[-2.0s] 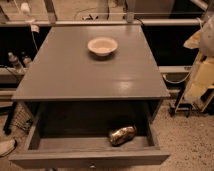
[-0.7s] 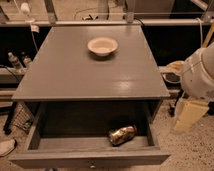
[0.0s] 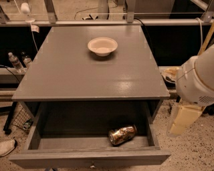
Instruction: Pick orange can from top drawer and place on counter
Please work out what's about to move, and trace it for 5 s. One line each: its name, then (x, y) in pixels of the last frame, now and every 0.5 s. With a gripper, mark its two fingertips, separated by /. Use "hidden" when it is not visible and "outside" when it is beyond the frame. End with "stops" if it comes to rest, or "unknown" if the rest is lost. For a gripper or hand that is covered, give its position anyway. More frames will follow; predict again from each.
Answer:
robot gripper with yellow fingers: (162, 73)/(172, 135) (151, 86)/(159, 144) (142, 95)/(151, 147) (136, 100)/(145, 148) (133, 111)/(137, 138) (129, 122)/(130, 129) (125, 126)/(126, 129) (121, 120)/(125, 139) (117, 114)/(123, 150) (116, 115)/(120, 143) (116, 116)/(118, 136)

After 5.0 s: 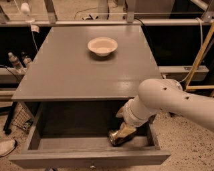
orange can: (123, 135) (123, 135) (123, 135) (122, 135) (123, 136) (125, 135) (129, 132) (132, 130) (134, 129) (136, 126) (137, 123)
robot gripper with yellow fingers: (116, 116)/(118, 136) (116, 114)/(119, 140) (117, 117)/(119, 144) (117, 124)/(118, 141) (118, 126)/(118, 141) (120, 125)/(120, 139) (125, 122)/(125, 136) (128, 120)/(128, 133) (130, 119)/(130, 132) (134, 118)/(135, 128) (143, 120)/(144, 123)

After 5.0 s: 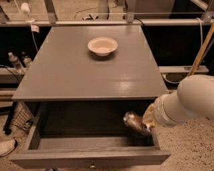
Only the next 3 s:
orange can: (137, 123) hidden hidden (116, 101) stops
robot gripper with yellow fingers: (143, 120)/(144, 123) (152, 114)/(153, 116) (153, 111)/(154, 113) (154, 103)/(156, 118) (156, 83)/(162, 137) (162, 83)/(169, 138) (181, 81)/(190, 139)

